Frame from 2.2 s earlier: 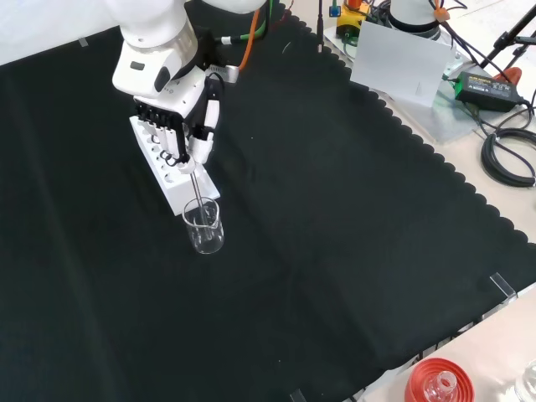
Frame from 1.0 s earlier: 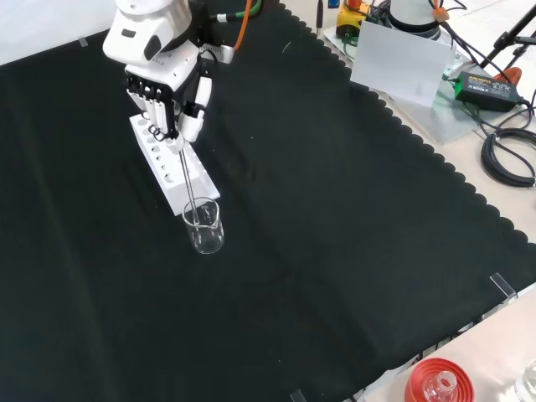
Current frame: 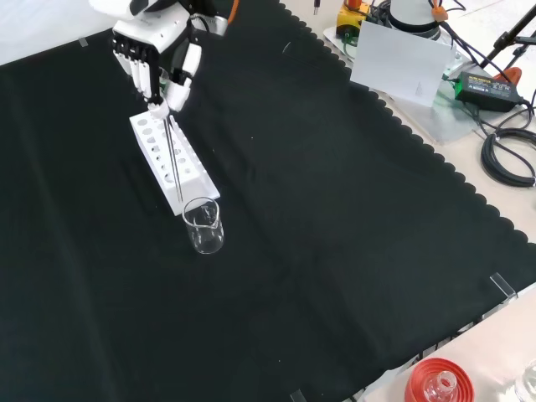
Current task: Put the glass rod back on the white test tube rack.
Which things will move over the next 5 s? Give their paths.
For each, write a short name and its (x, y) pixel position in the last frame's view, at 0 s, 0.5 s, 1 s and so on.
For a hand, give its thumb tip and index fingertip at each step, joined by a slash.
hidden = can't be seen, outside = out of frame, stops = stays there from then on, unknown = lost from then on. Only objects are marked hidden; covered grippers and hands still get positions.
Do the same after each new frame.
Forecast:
glass rod: (172, 152) (157, 131) (146, 116) (141, 102) (142, 95) (145, 96) (149, 101) (151, 107) (155, 115) (158, 119) (157, 115)
white five-fingered robot hand: (173, 107)/(160, 114) (159, 85)/(145, 90) (147, 70)/(132, 76) (142, 55)/(127, 61) (142, 49)/(127, 54) (145, 52)/(131, 57) (149, 57)/(135, 63) (150, 64)/(136, 70) (153, 72)/(140, 78) stops

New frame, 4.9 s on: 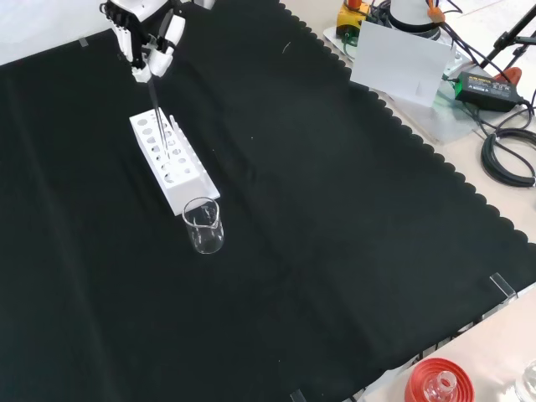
glass rod: (157, 115) (157, 114) (156, 115) (157, 118) (157, 121) (156, 131) (155, 141) (156, 144) stops
white five-fingered robot hand: (156, 72)/(143, 78) (155, 72)/(142, 78) (154, 73)/(141, 79) (154, 76)/(140, 82) (153, 78)/(140, 85) (152, 94)/(139, 100) (150, 110)/(138, 116) (151, 114)/(140, 119) (153, 114)/(141, 120) (155, 115)/(143, 121) (154, 108)/(140, 115)

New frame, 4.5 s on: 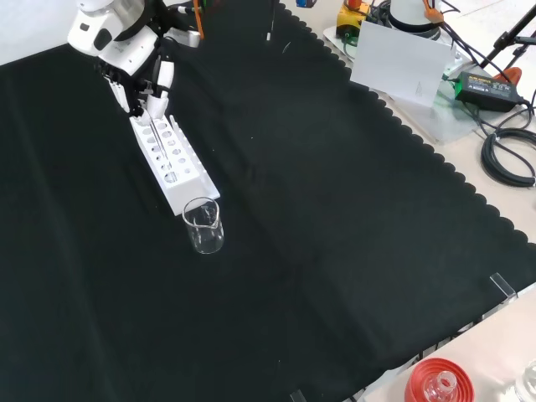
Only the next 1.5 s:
white five-fingered robot hand: (155, 115)/(143, 121) (154, 108)/(140, 115) (153, 101)/(136, 109) (152, 94)/(132, 103)

